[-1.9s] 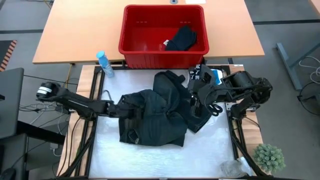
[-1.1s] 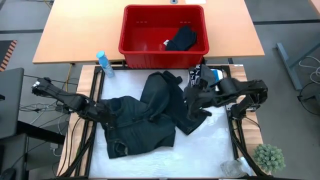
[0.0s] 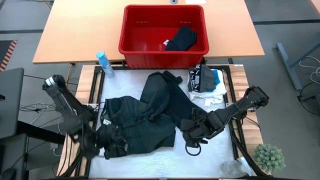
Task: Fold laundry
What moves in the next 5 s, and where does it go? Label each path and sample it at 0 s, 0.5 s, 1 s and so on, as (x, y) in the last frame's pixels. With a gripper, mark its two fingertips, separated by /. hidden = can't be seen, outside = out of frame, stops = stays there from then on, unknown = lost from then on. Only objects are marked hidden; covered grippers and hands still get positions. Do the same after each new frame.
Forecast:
robot's left gripper: (120, 144)/(120, 144) (126, 149)/(126, 149) (131, 148)/(131, 148) (128, 156)/(128, 156) (133, 143)/(133, 143) (131, 146)/(131, 146) (133, 138)/(133, 138) (142, 138)/(142, 138) (133, 137)/(133, 137) (125, 140)/(125, 140) (125, 140)/(125, 140)
robot's right gripper: (186, 133)/(187, 124) (179, 130)/(180, 121) (171, 133)/(172, 123) (148, 146)/(147, 137) (135, 155)/(135, 146) (135, 152)/(134, 143) (145, 150)/(144, 141) (181, 134)/(184, 125) (186, 145)/(188, 137) (181, 138)/(184, 130) (185, 132)/(185, 131)

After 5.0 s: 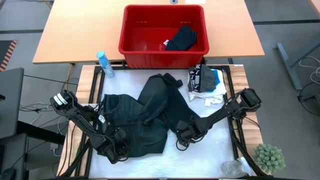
dark blue jeans: (149, 118) (145, 117) (145, 116) (149, 112) (151, 112) (153, 111) stops
robot's left gripper: (125, 140)/(125, 140) (125, 140)/(125, 140) (125, 141)/(125, 141) (126, 143)/(126, 143) stops
robot's right gripper: (185, 132)/(185, 131) (189, 96)/(189, 96) (205, 50)/(206, 50) (199, 50)/(207, 45) (208, 46)/(218, 42) (190, 92)/(195, 86) (169, 115)/(175, 112) (161, 123)/(167, 119) (162, 119)/(163, 119) (162, 115)/(166, 112) (159, 117)/(165, 114)

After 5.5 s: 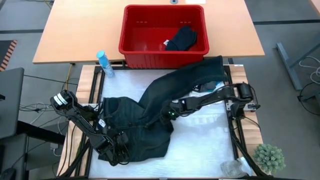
dark blue jeans: (154, 111) (157, 114) (158, 116) (157, 117) (157, 117) (157, 118) (157, 118) (157, 118) (157, 118) stops
robot's right gripper: (162, 119)/(163, 119) (187, 127)/(188, 127) (184, 136)/(185, 135) (168, 130)/(173, 123) (200, 123)/(205, 116) (185, 118)/(192, 114) (177, 114)/(182, 110) (176, 115)/(180, 111) (177, 116)/(177, 116) (192, 115)/(192, 115) (205, 120)/(206, 120)

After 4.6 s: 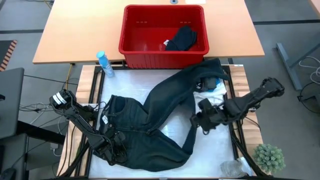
dark blue jeans: (158, 118) (160, 118) (161, 118) (159, 116) (157, 114) (156, 112) stops
robot's left gripper: (123, 145)/(123, 145) (124, 144)/(124, 144) (132, 137)/(132, 137) (155, 133)/(155, 133) (149, 116)/(149, 116) (139, 109)/(139, 109) (139, 111)/(139, 111) (137, 113)/(137, 113) stops
robot's right gripper: (194, 117)/(194, 117) (211, 122)/(211, 122) (207, 116)/(208, 116) (205, 112)/(206, 112) (207, 115)/(207, 115) (207, 115)/(207, 115) (191, 87)/(192, 86) (202, 91)/(209, 88) (205, 112)/(212, 112) (207, 118)/(214, 120) (202, 112)/(209, 115)

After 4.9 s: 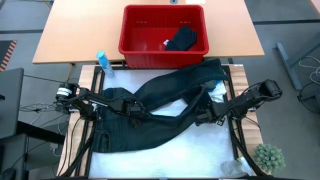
dark blue jeans: (156, 109) (156, 109) (156, 110) (156, 110) (157, 112) (160, 115) (162, 116) stops
robot's left gripper: (136, 115)/(136, 115) (138, 115)/(138, 115) (139, 115)/(139, 115) (140, 115)/(140, 115) (140, 115)/(140, 115) (140, 115)/(140, 115) (139, 117)/(139, 117) (142, 116)/(142, 116) (146, 120)/(146, 120) (128, 126)/(128, 126) (134, 107)/(134, 107)
robot's right gripper: (203, 113)/(209, 116) (199, 112)/(205, 114) (203, 105)/(209, 109) (202, 104)/(207, 107) (202, 113)/(203, 113) (223, 135)/(223, 135) (224, 141)/(226, 140) (222, 137)/(226, 136) (197, 135)/(201, 131) (184, 111)/(189, 109) (163, 104)/(166, 100)

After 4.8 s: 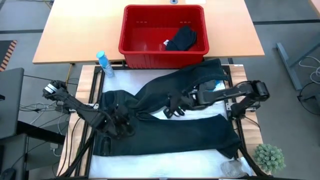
robot's left gripper: (132, 114)/(132, 114) (133, 103)/(133, 103) (128, 103)/(128, 103) (132, 97)/(132, 97) (125, 82)/(125, 82) (121, 87)/(121, 87) (123, 96)/(123, 96) (124, 106)/(124, 106) (124, 109)/(124, 109) (129, 110)/(129, 110) (130, 115)/(130, 115)
robot's right gripper: (165, 105)/(168, 101) (163, 102)/(167, 99) (173, 105)/(177, 103) (166, 103)/(169, 100) (172, 79)/(175, 75) (162, 67)/(164, 65) (147, 84)/(149, 83) (151, 85)/(152, 84) (153, 76)/(153, 76) (154, 82)/(155, 82) (154, 95)/(154, 95)

